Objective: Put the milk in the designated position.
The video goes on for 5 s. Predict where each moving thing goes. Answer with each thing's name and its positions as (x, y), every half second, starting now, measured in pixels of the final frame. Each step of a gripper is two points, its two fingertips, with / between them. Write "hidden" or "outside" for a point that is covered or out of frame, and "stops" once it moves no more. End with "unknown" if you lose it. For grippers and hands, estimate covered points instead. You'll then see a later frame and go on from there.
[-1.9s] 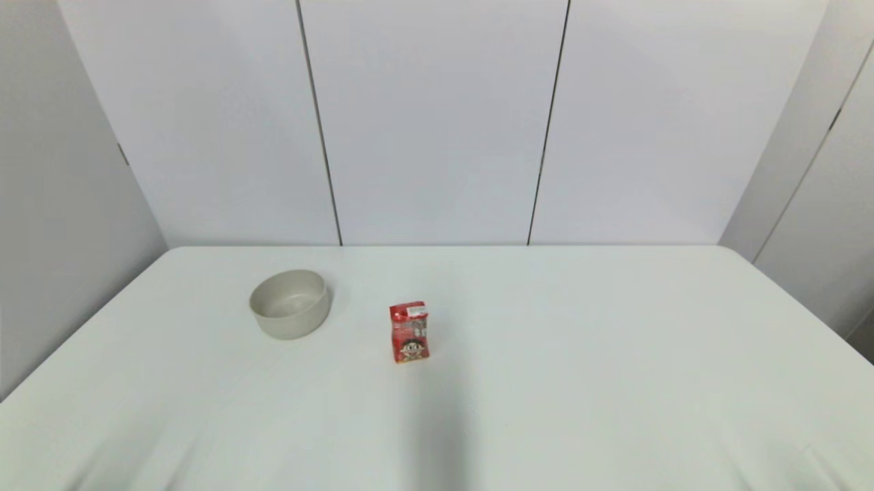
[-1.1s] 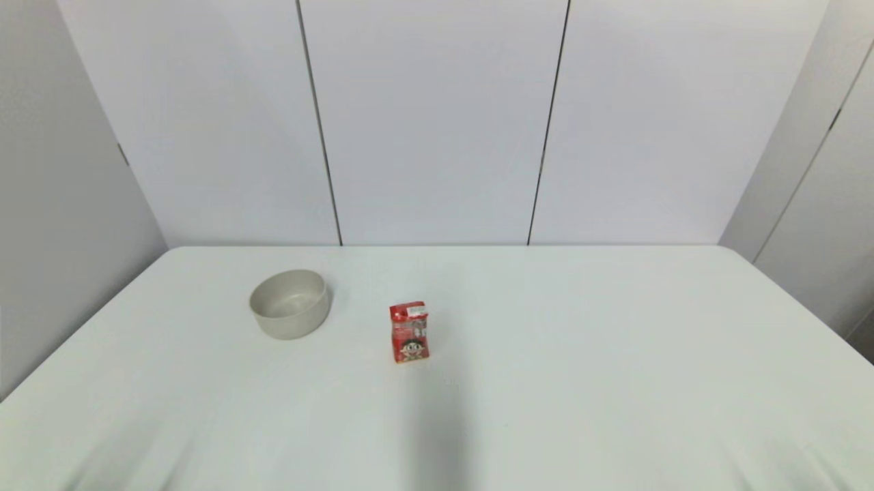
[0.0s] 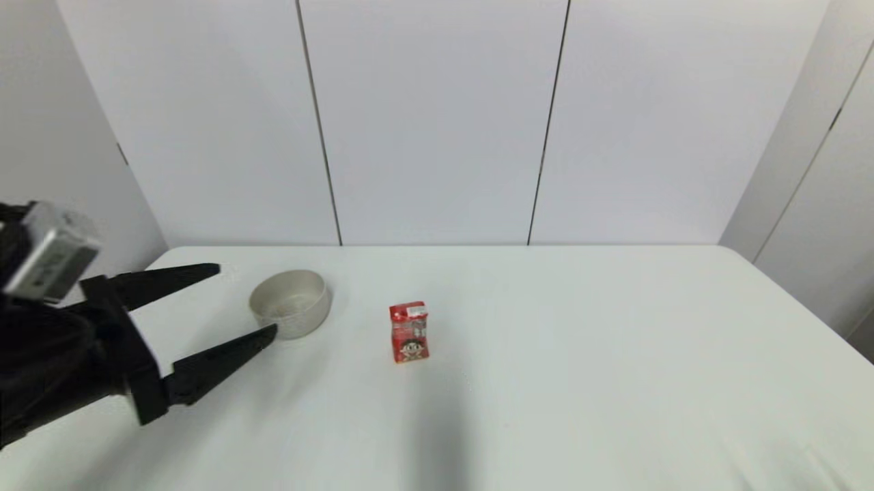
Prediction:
red milk carton: (410, 331) (410, 331) (410, 331) (407, 326) (404, 321) (403, 295) (345, 224) (222, 198) (190, 243) (208, 276) (221, 301)
robot's left gripper: (219, 272)/(278, 327) (349, 271)/(380, 328) (390, 287)/(411, 339) (405, 301)/(422, 342) (411, 317)/(416, 329) (414, 302)/(419, 314) (351, 219)/(362, 227) (221, 201)/(236, 206) (195, 250)/(211, 254) (216, 286)/(230, 289) (220, 301)/(234, 304)

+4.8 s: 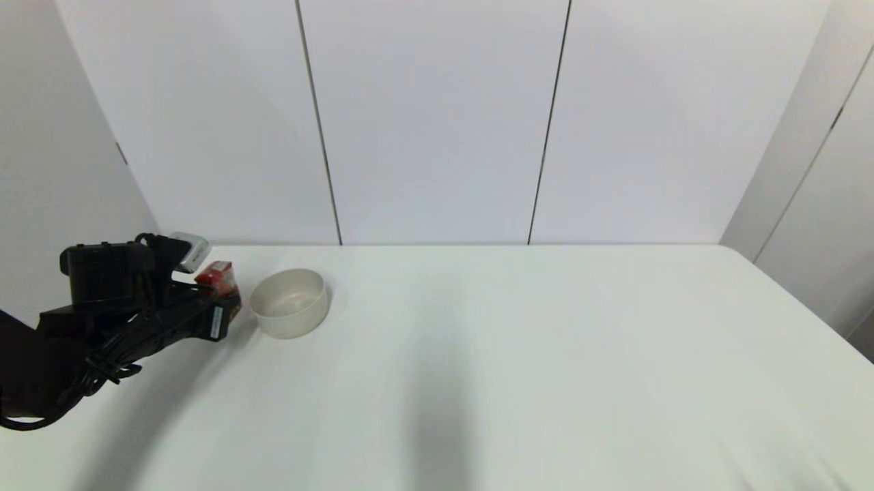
robot's left gripper: (219, 297)/(233, 301) (211, 301)/(243, 308) (201, 296)/(250, 306) (171, 275)/(232, 283) (105, 236)/(187, 247) (5, 279)/(116, 291) outside/(86, 439) outside outside outside outside

